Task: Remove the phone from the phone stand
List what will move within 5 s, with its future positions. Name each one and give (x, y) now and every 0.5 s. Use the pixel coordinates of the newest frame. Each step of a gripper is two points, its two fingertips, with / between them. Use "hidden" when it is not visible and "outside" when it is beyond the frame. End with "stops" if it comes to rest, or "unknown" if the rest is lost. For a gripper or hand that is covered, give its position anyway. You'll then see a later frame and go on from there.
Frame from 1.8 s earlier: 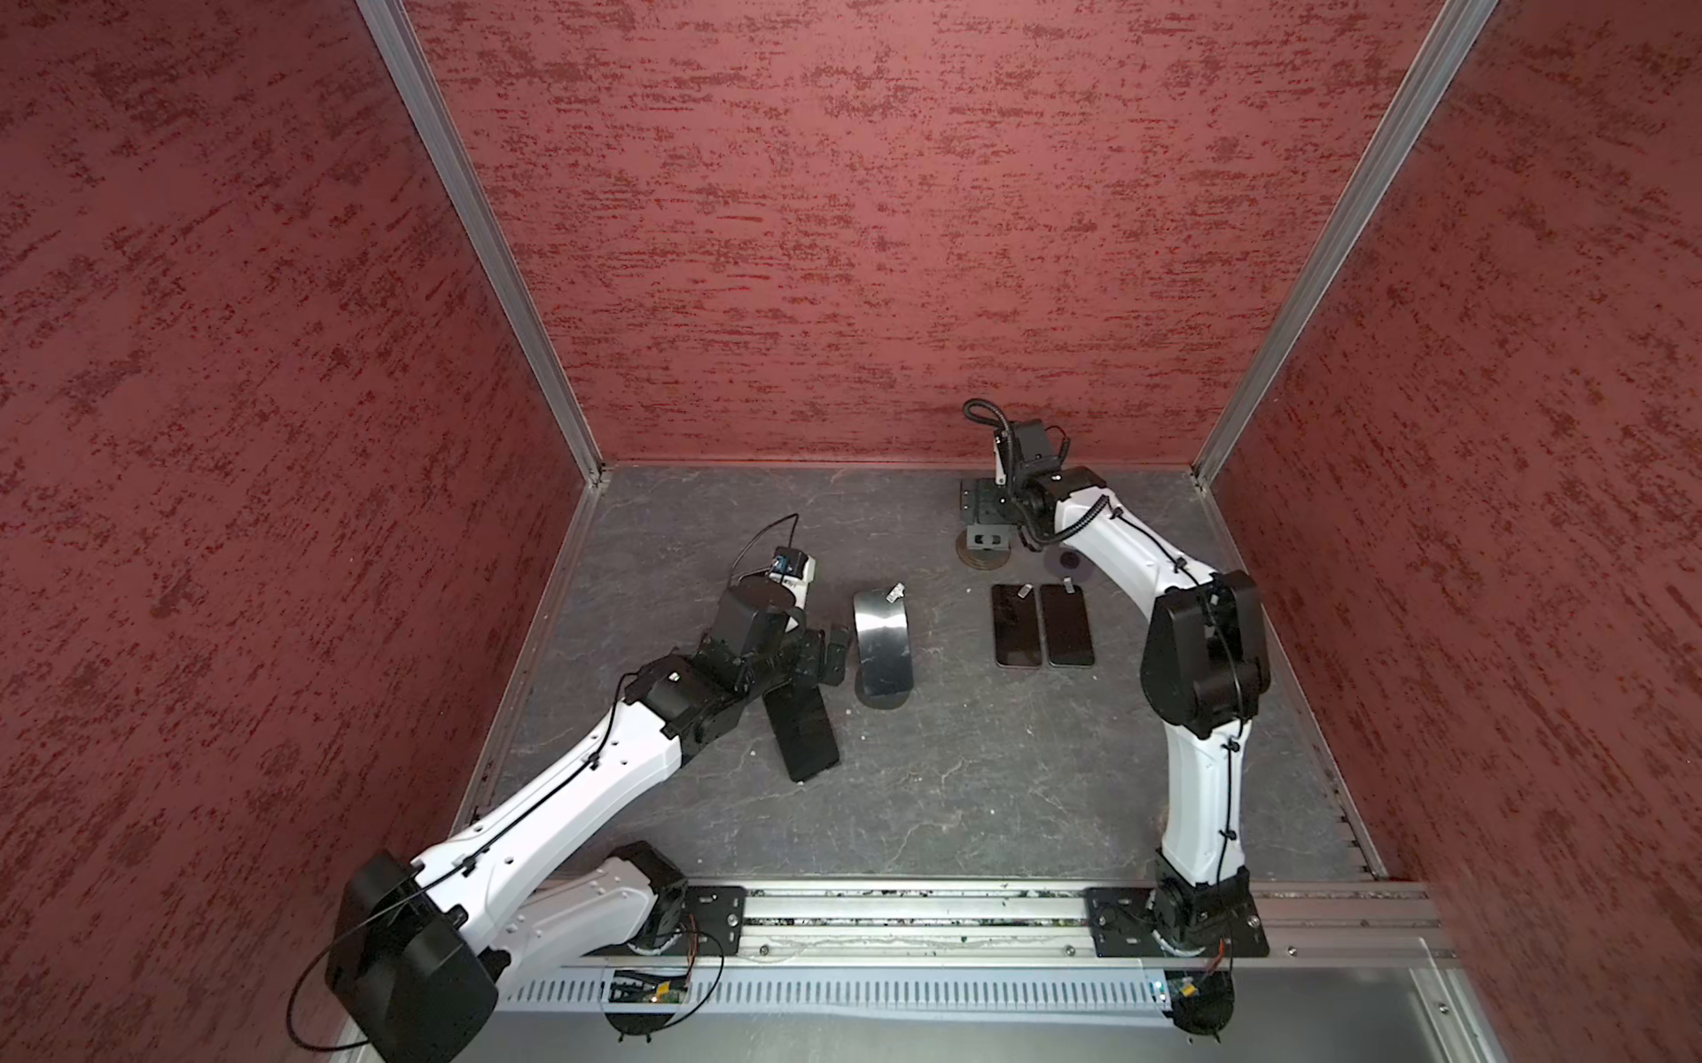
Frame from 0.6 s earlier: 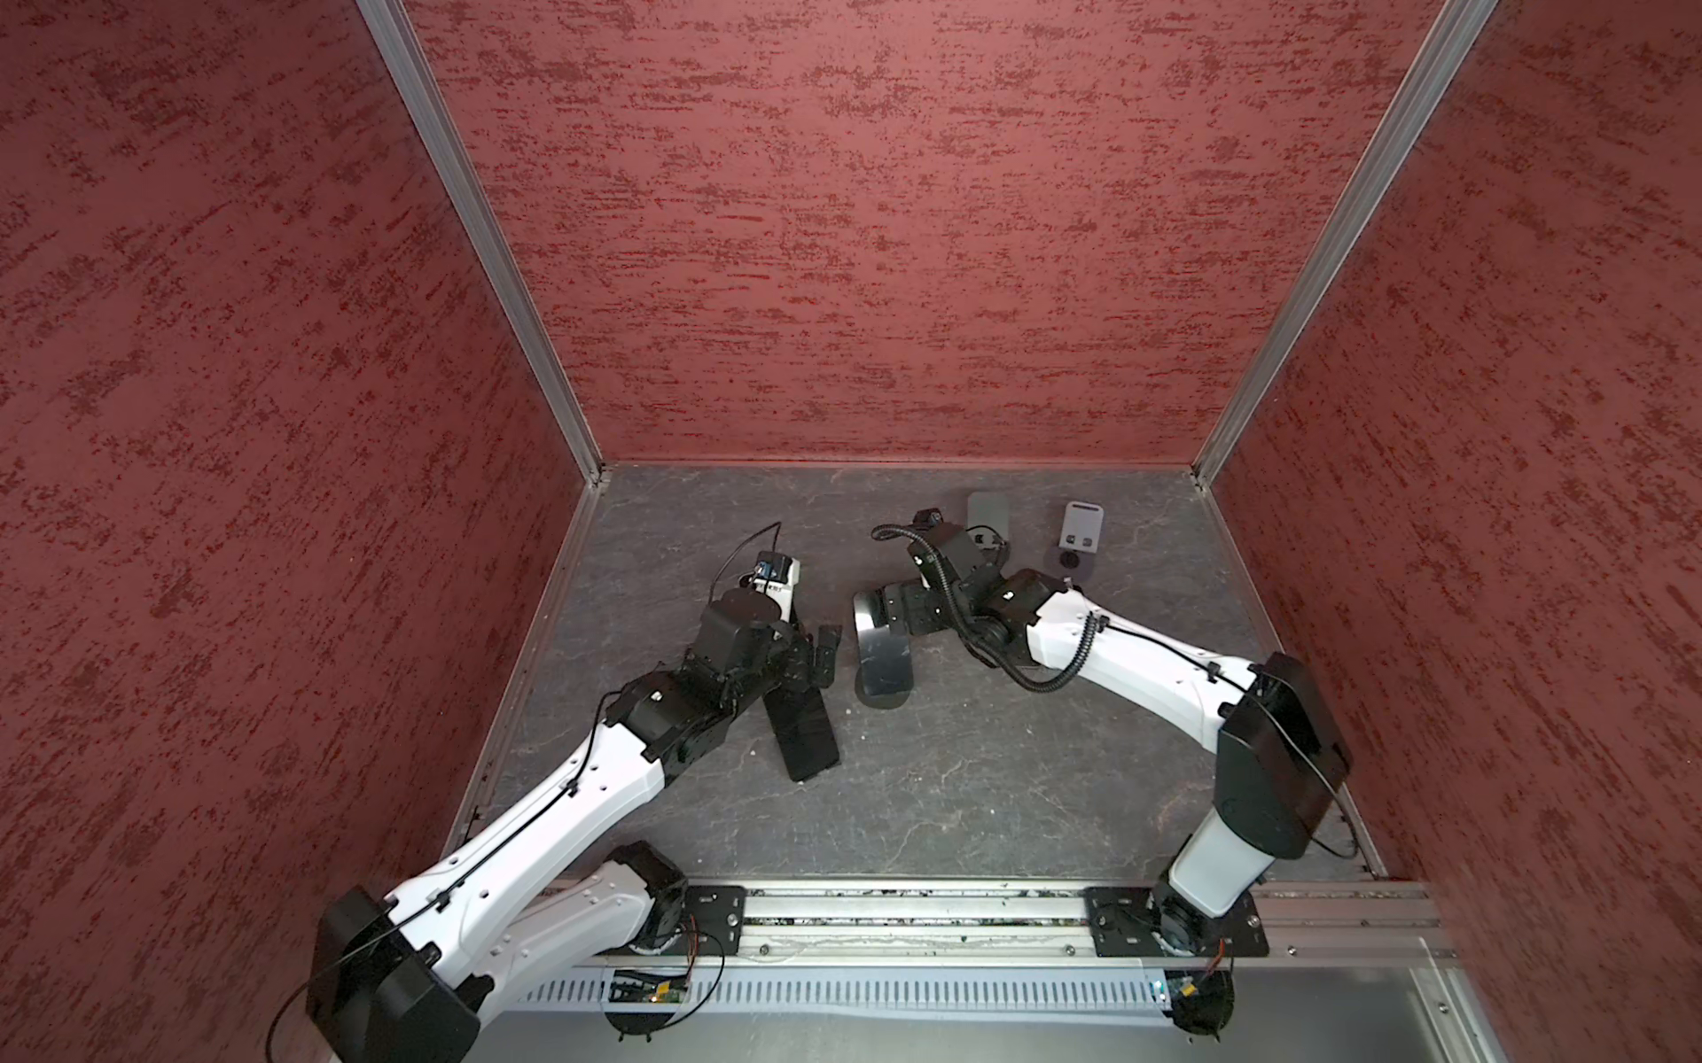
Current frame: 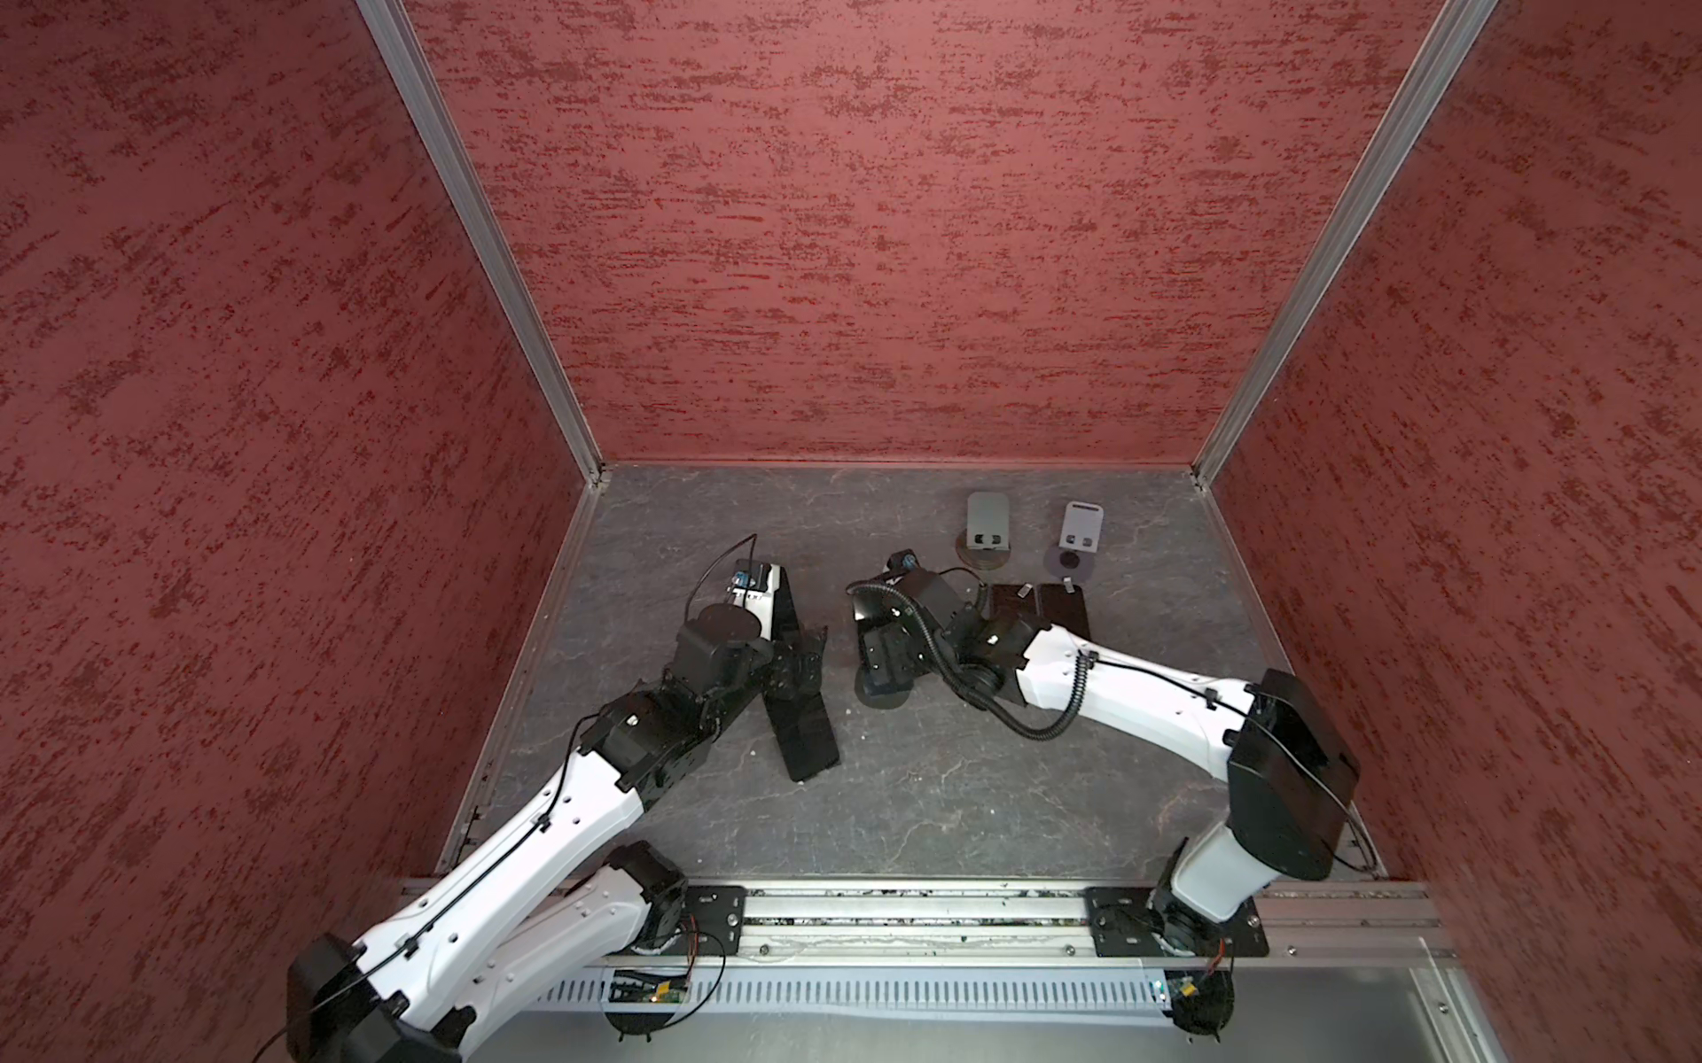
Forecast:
black phone: (800, 728) (800, 728) (800, 728) (800, 728) (800, 728) (800, 728) (800, 728) (806, 723) (846, 706) (910, 683) (928, 672)
robot's left gripper: (756, 618)/(825, 632) (713, 638)/(783, 634) (694, 656)/(759, 637) (690, 660)/(755, 641) (688, 665)/(753, 645) (687, 665)/(752, 646) (687, 665)/(751, 646) (687, 663)/(751, 643) (708, 654)/(769, 640) (730, 648)/(791, 640) (740, 642)/(802, 640)
robot's right gripper: (865, 648)/(925, 625) (832, 690)/(889, 659) (795, 733)/(851, 691) (773, 750)/(828, 706) (767, 742)/(821, 703) (771, 731)/(813, 704) (771, 731)/(813, 703) (768, 720)/(810, 689) (802, 700)/(847, 673) (898, 673)/(945, 658) (935, 668)/(981, 660)

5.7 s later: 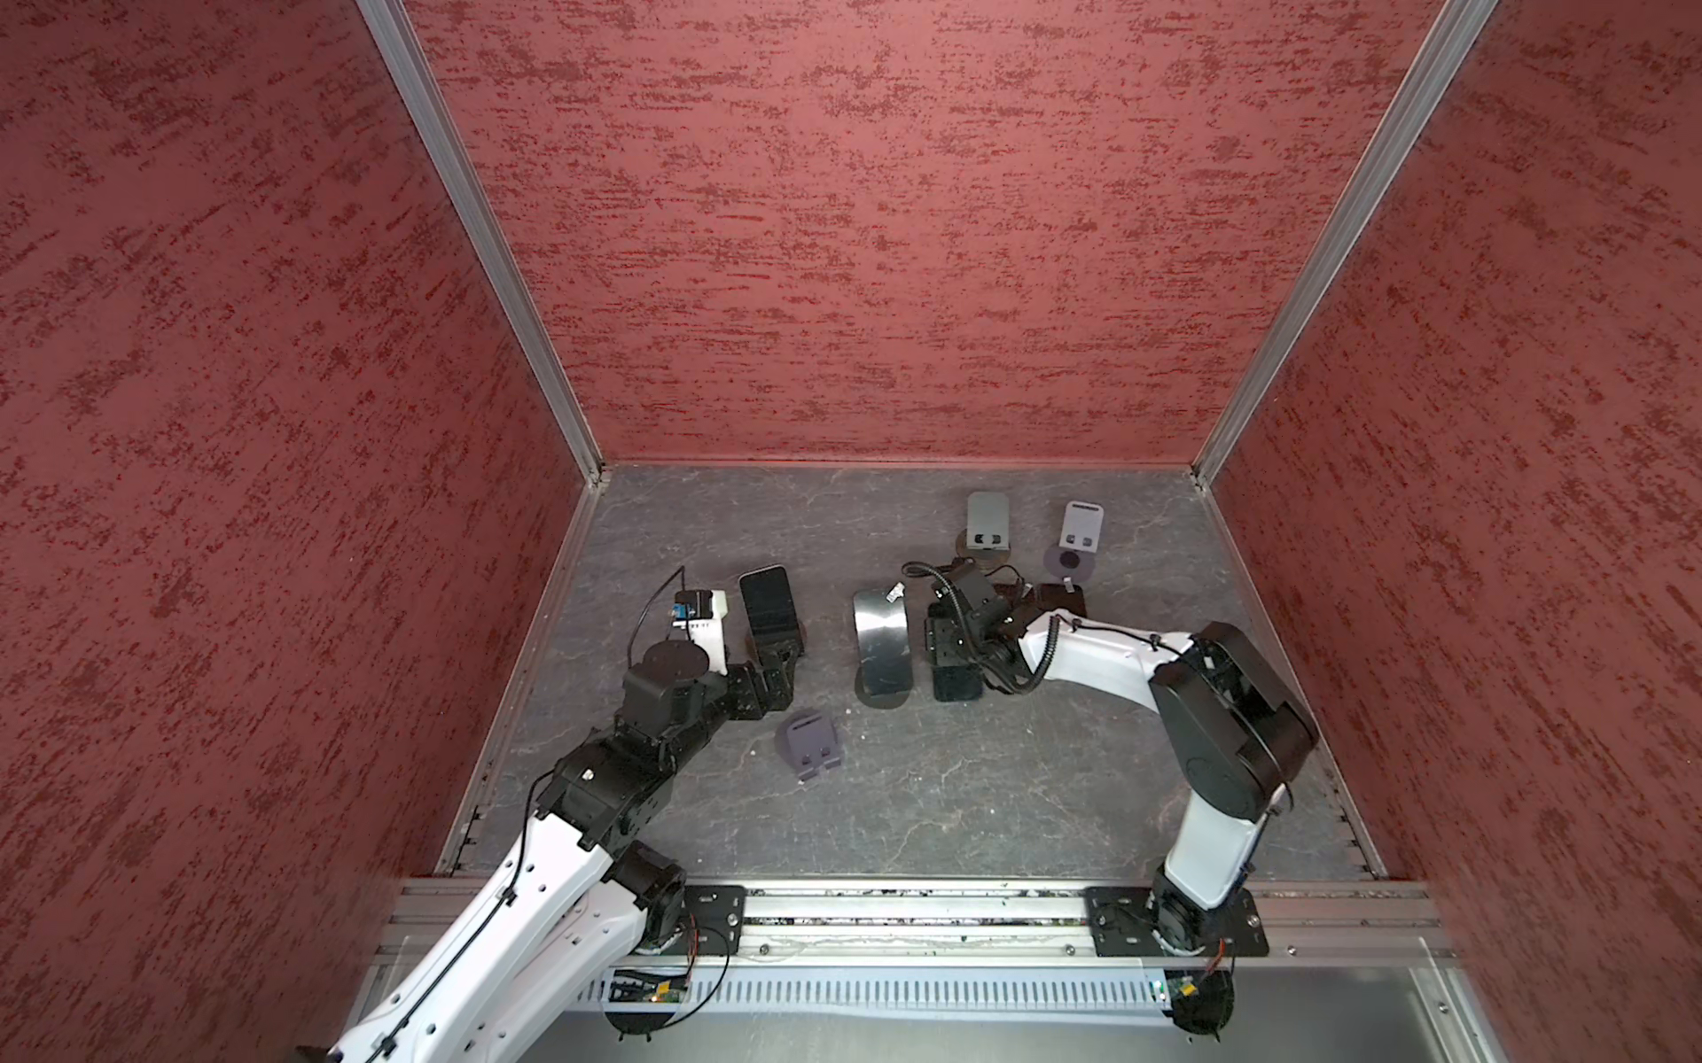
purple phone stand: (808, 744) (808, 744) (808, 744) (808, 744) hidden hidden hidden hidden (816, 744) (810, 742) (751, 722)
robot's left gripper: (731, 649)/(795, 647) (733, 647)/(797, 646) (733, 649)/(797, 648) (726, 671)/(792, 663) (731, 699)/(802, 682) (738, 717)/(810, 690) (774, 722)/(843, 704) (779, 738)/(842, 725) (787, 738)/(836, 727) (789, 734)/(827, 724) (728, 718)/(764, 699)
robot's right gripper: (930, 641)/(971, 638) (937, 629)/(970, 628) (927, 625)/(973, 624) (921, 630)/(973, 625) (932, 600)/(991, 593) (973, 580)/(1035, 576) (1001, 584)/(1065, 583) stops

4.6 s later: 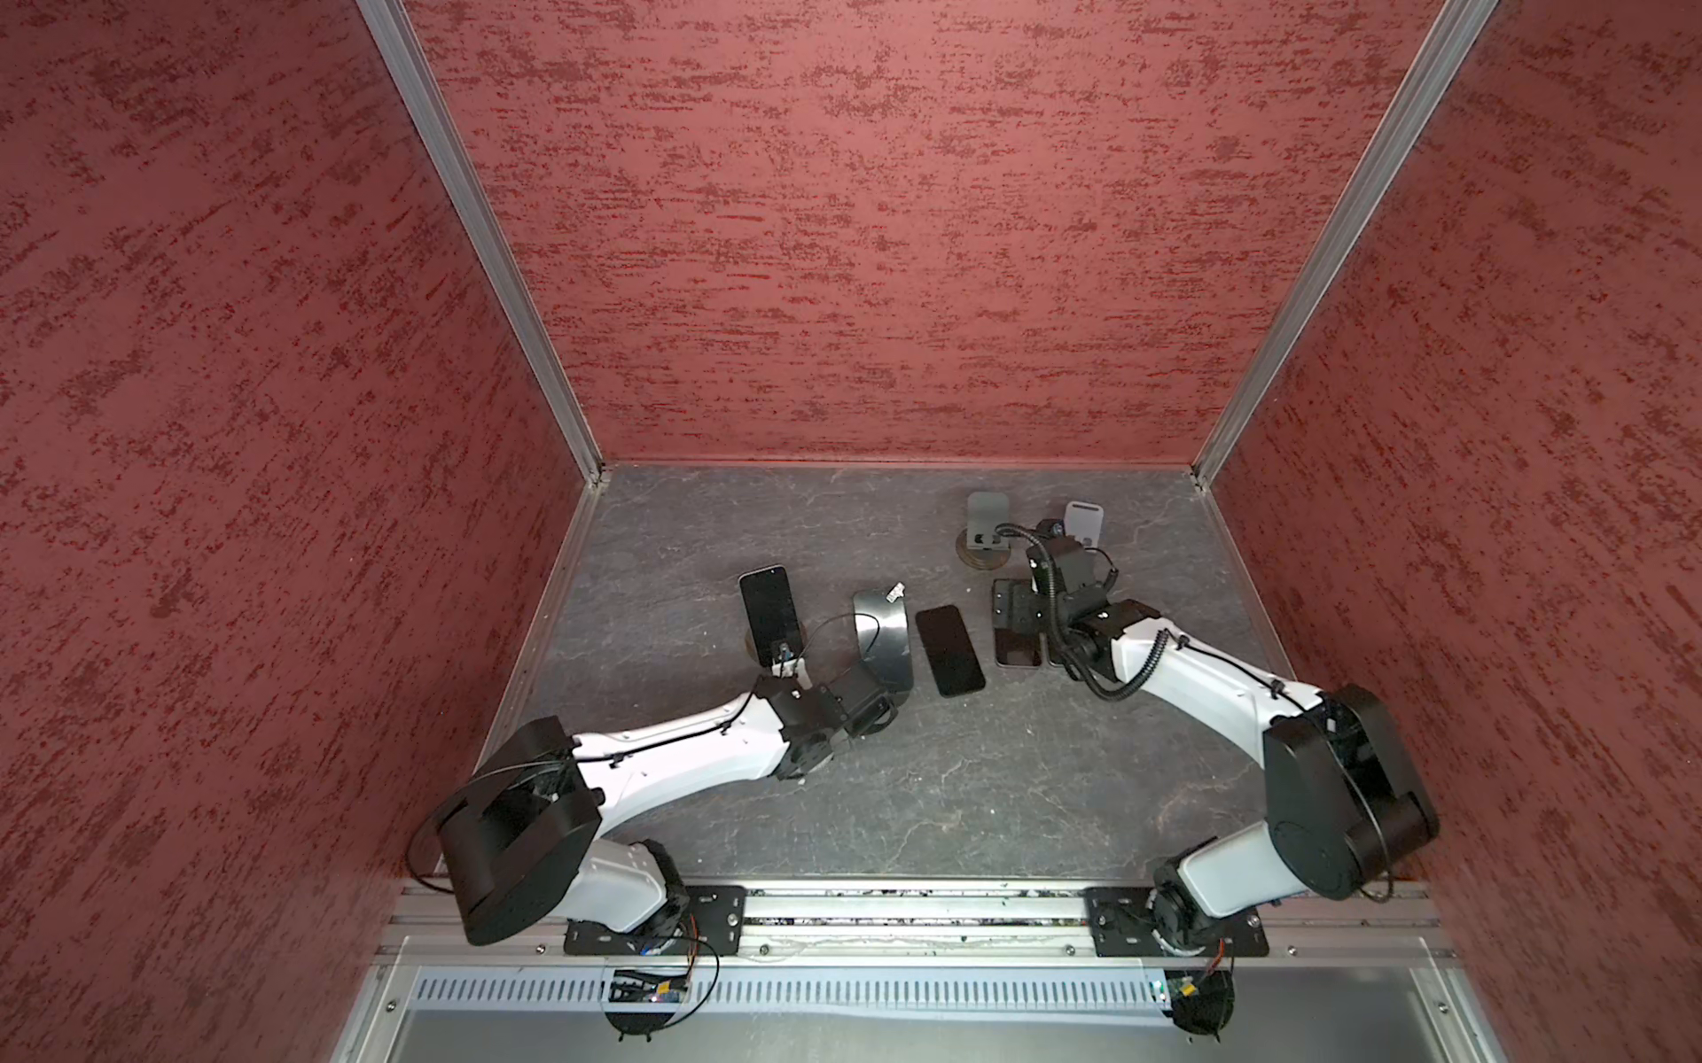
purple phone stand: (808, 741) (737, 718) (689, 670) (689, 631) (689, 600) stops
robot's left gripper: (782, 734)/(820, 724) (712, 713)/(748, 692) (661, 677)/(694, 653) (665, 618)/(694, 595) (670, 602)/(701, 578) (661, 610)/(709, 572) (644, 600)/(695, 559) (647, 635)/(704, 594) (703, 644)/(763, 616) (748, 651)/(804, 632) (746, 646)/(803, 630)
robot's right gripper: (998, 593)/(1059, 592) (997, 594)/(1059, 593) (997, 594)/(1058, 593) (996, 598)/(1056, 596) (996, 598)/(1057, 596) (997, 597)/(1057, 596) (998, 600)/(1059, 599) (991, 602)/(1051, 601) (949, 610)/(1007, 600) (899, 629)/(956, 611) (857, 639)/(915, 617)

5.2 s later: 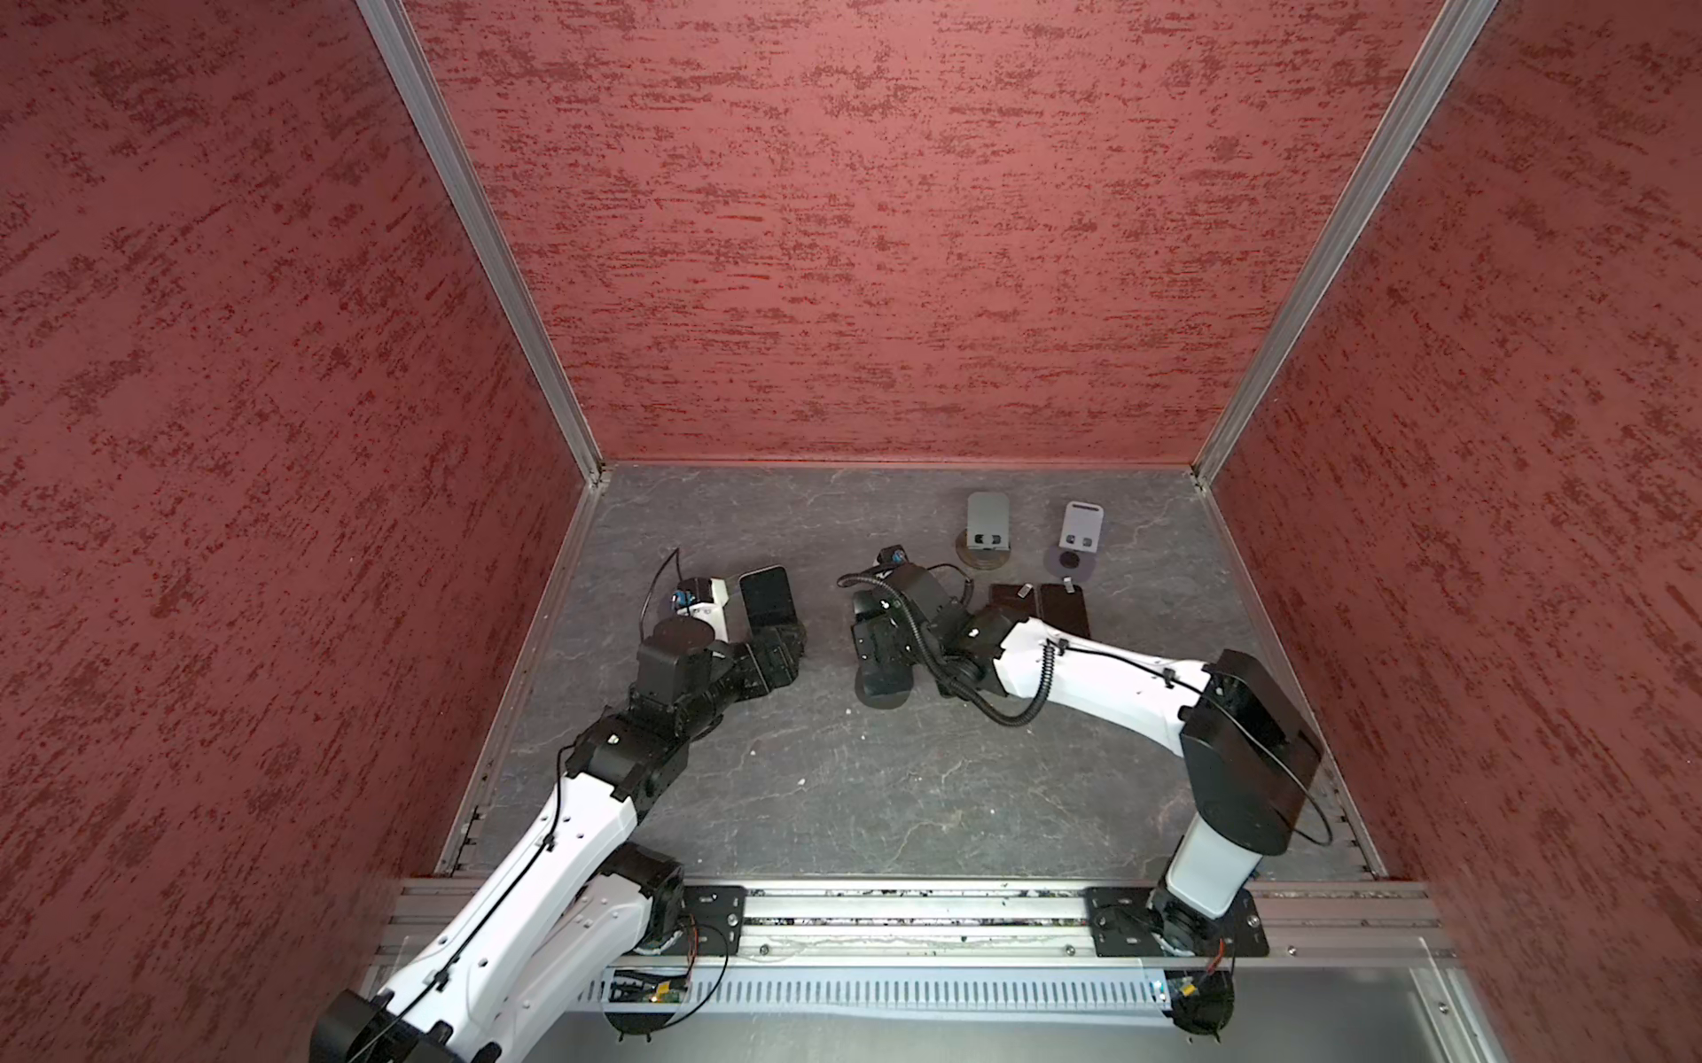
glossy black phone: (883, 640) (883, 640) (883, 640) (883, 640) (908, 636) (972, 654) (1017, 711) (1021, 737) stops
robot's right gripper: (855, 640)/(913, 619) (849, 645)/(908, 626) (857, 645)/(904, 633) (858, 643)/(904, 632) (871, 622)/(919, 613) (953, 650)/(1002, 646) (987, 708)/(1036, 706) (993, 735)/(1041, 734) stops

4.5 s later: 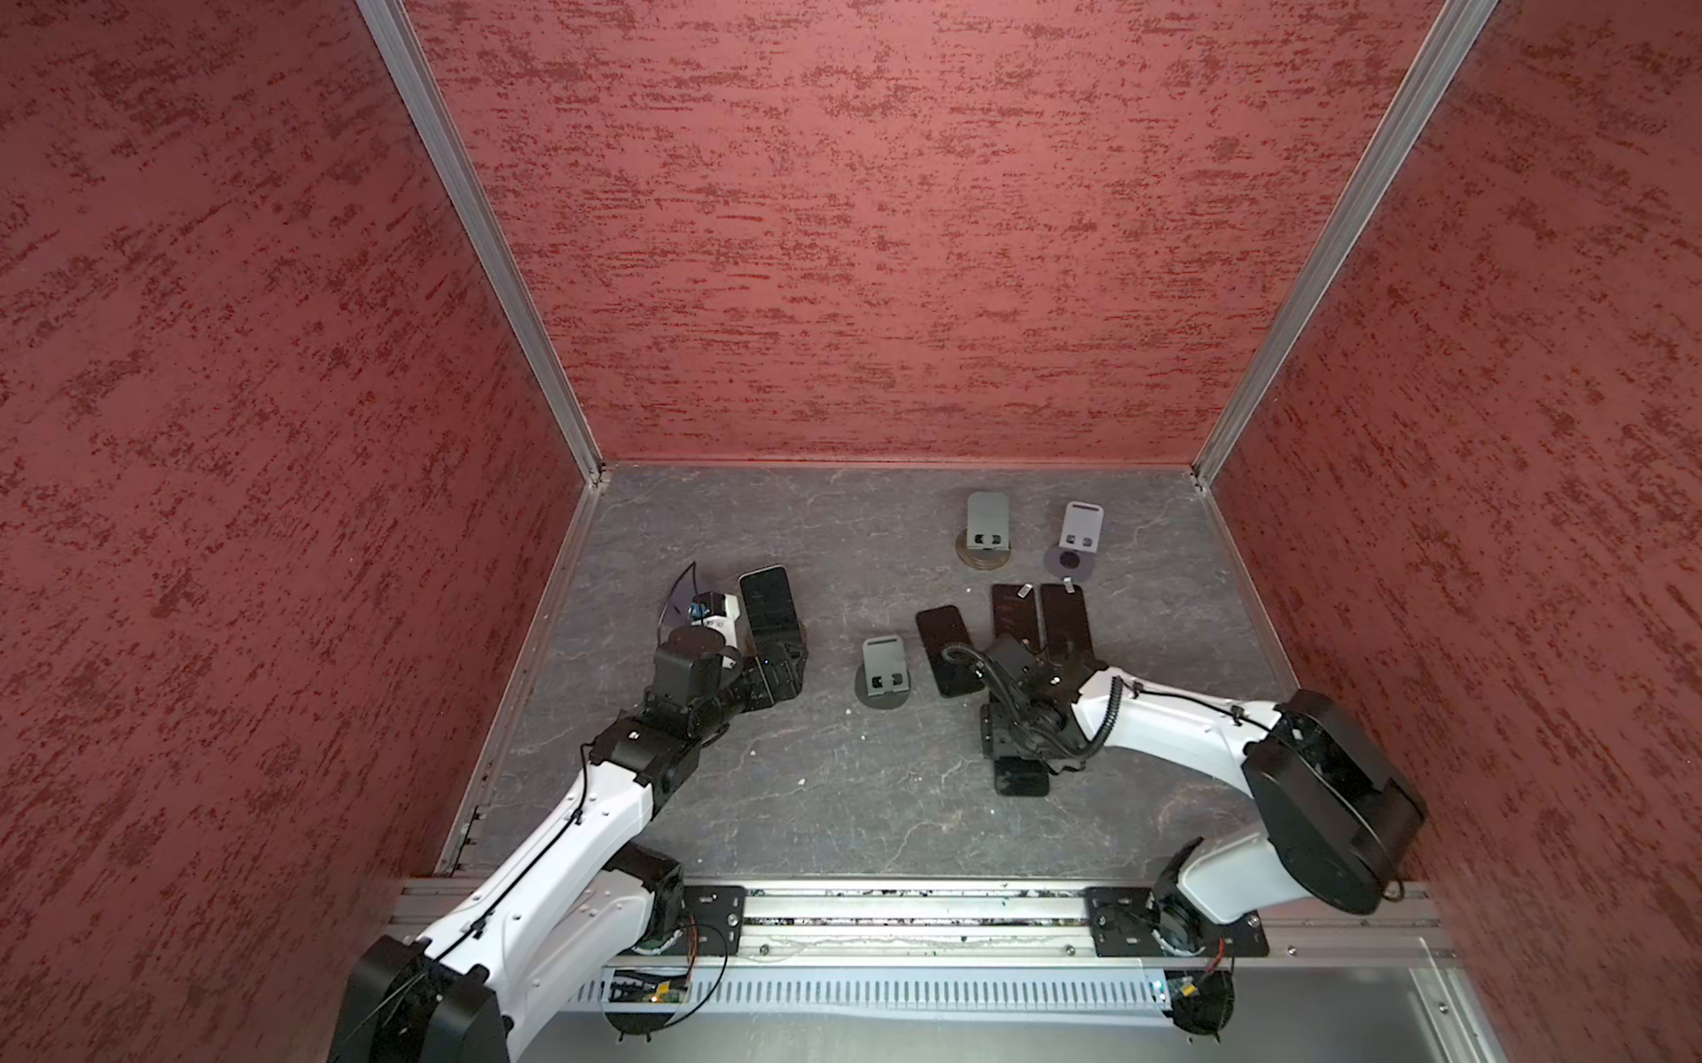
robot's left gripper: (750, 662)/(805, 650) (749, 662)/(805, 650) (749, 662)/(805, 650) (749, 662)/(805, 650) (746, 661)/(801, 648) (737, 664)/(794, 651) (725, 666)/(782, 651) (706, 667)/(766, 650) stops
robot's right gripper: (988, 744)/(1036, 742) (986, 744)/(1037, 743) (985, 744)/(1037, 742) (977, 738)/(1038, 736) (962, 699)/(1025, 693) (957, 667)/(1021, 660) (912, 634)/(974, 623) (850, 635)/(909, 615) (854, 646)/(909, 629) (861, 654)/(896, 645) (849, 640)/(883, 630)

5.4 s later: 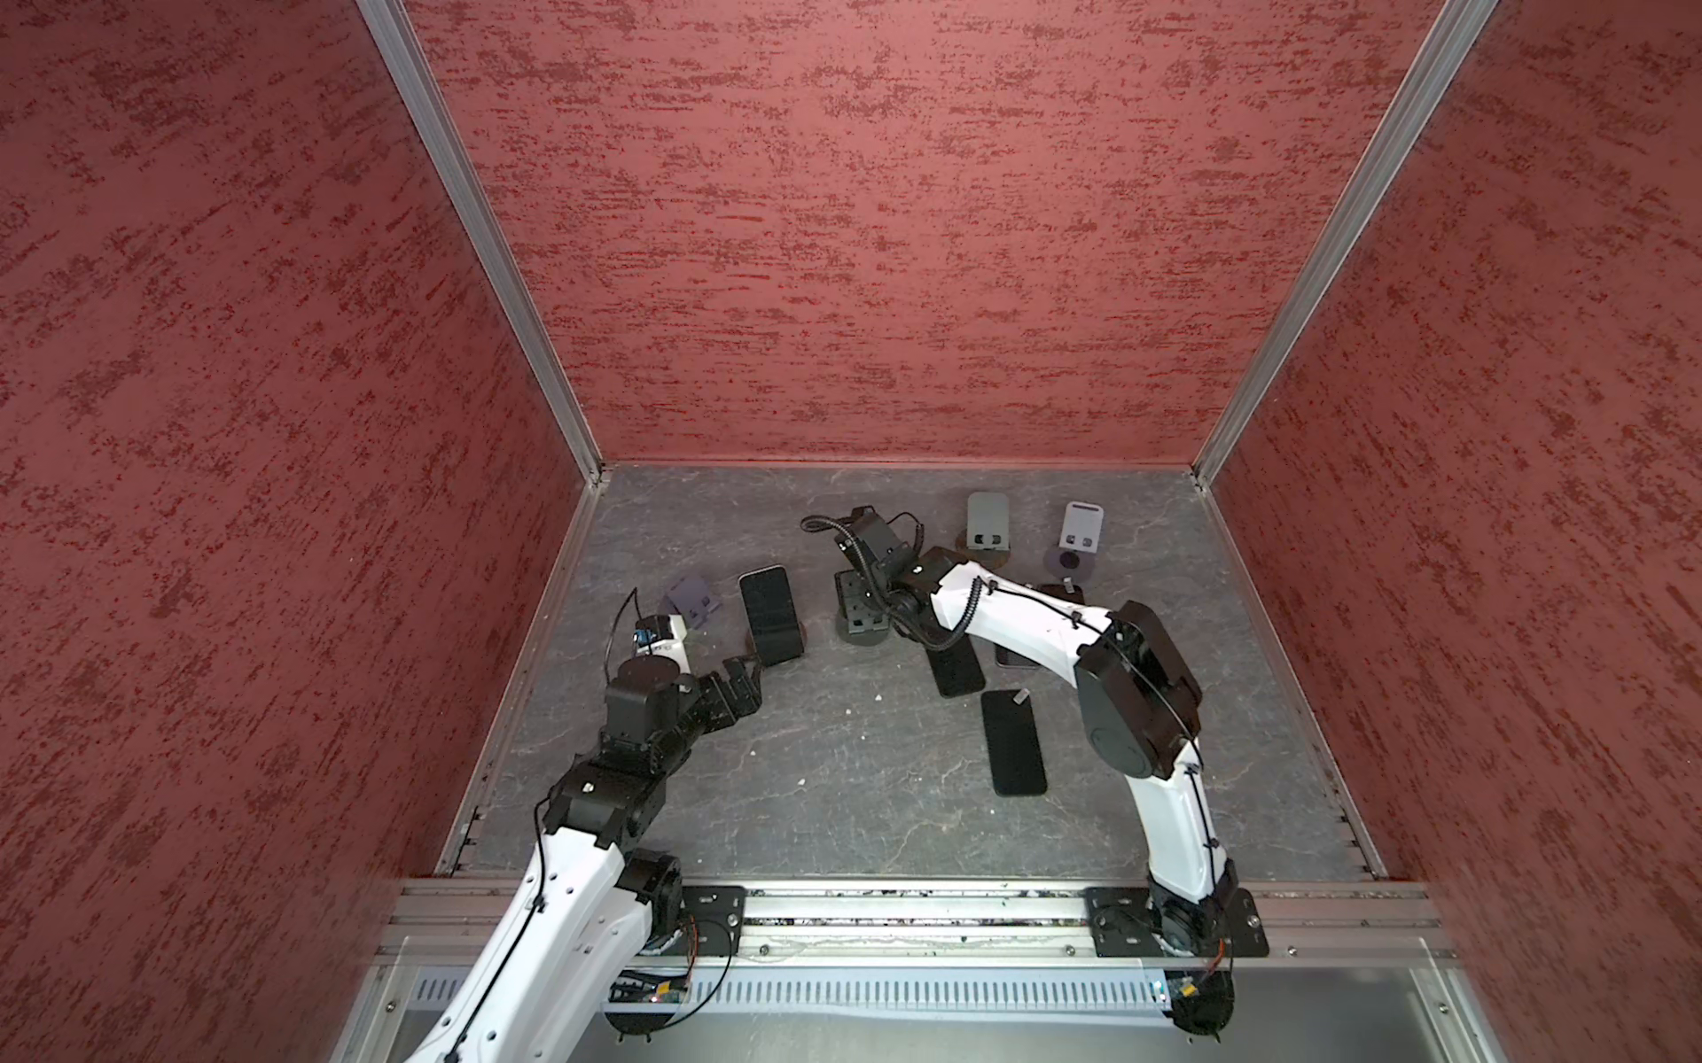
robot's left gripper: (699, 678)/(757, 660) (699, 679)/(757, 660) (698, 683)/(757, 662) (689, 686)/(749, 662) (690, 667)/(752, 641) (715, 639)/(780, 620) (734, 621)/(798, 606) (736, 620)/(800, 606) stops
robot's right gripper: (843, 592)/(877, 585) (857, 583)/(890, 577) (847, 582)/(889, 573) (852, 566)/(910, 554) (887, 581)/(947, 571) (924, 595)/(986, 588) (954, 602)/(1016, 598) (960, 600)/(1021, 598) (955, 606)/(1015, 603) stops

